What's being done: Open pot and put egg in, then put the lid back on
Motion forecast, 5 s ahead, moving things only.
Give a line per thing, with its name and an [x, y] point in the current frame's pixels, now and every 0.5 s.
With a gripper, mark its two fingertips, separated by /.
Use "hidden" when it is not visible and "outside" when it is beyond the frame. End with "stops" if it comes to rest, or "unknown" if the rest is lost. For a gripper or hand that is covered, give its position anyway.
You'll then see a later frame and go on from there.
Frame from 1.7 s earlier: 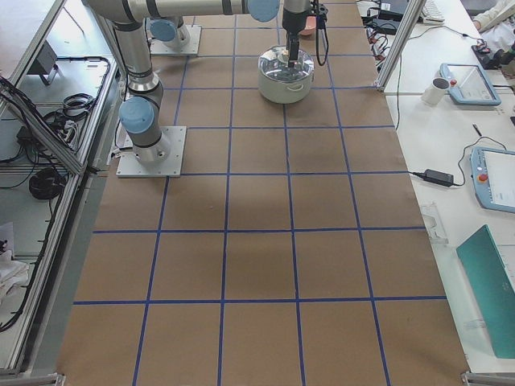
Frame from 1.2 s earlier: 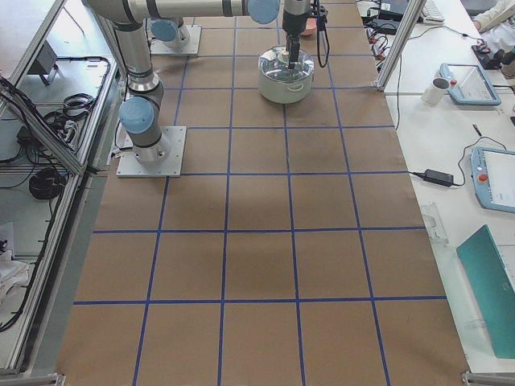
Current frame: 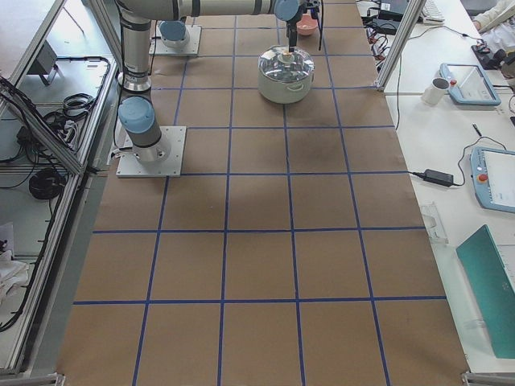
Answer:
glass pot lid: [286, 64] [286, 64] [286, 63] [287, 62] [288, 64] [291, 72] [294, 80] [296, 86] stops
robot's left gripper: [302, 5]/[305, 15] [303, 13]/[305, 23] [304, 14]/[306, 24] [304, 14]/[306, 24] [305, 14]/[307, 24] [305, 17]/[308, 27] [305, 19]/[308, 29] stops
robot's right gripper: [289, 39]/[291, 53] [287, 46]/[289, 59] [286, 49]/[288, 62] [286, 53]/[287, 60] [288, 47]/[289, 54] [294, 44]/[295, 52] [298, 61]/[300, 70] [296, 71]/[298, 80] stops

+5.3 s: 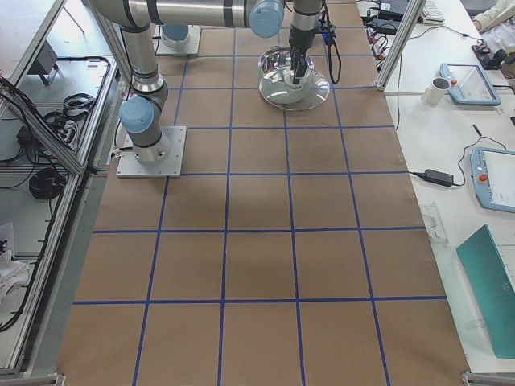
glass pot lid: [295, 88] [294, 89] [293, 89] [292, 89] [292, 90] [292, 90] [292, 90] [292, 88] [293, 85] [293, 81] [291, 69]
robot's left gripper: [305, 23]/[306, 30] [305, 25]/[306, 32] [305, 26]/[306, 31] [305, 14]/[306, 20] [305, 18]/[307, 24] [294, 43]/[298, 49] [286, 63]/[290, 70] [285, 60]/[289, 69] [284, 26]/[289, 35] outside outside
robot's right gripper: [294, 74]/[296, 83] [293, 75]/[295, 84] [292, 75]/[294, 84] [292, 75]/[294, 84] [292, 75]/[294, 84] [292, 75]/[294, 84] [291, 76]/[293, 85] [291, 76]/[293, 85] [291, 74]/[293, 83] [290, 57]/[293, 65] [287, 43]/[290, 50]

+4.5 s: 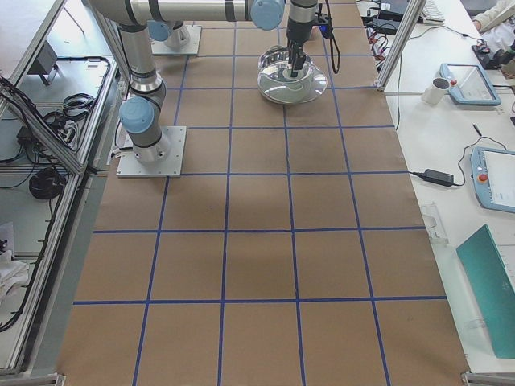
glass pot lid: [293, 82] [291, 69] [289, 57] [287, 57] [286, 62] stops
robot's right gripper: [290, 58]/[294, 66] [287, 43]/[291, 51] [287, 41]/[291, 49] [286, 46]/[290, 53] [285, 49]/[288, 56] [283, 51]/[286, 58] stops

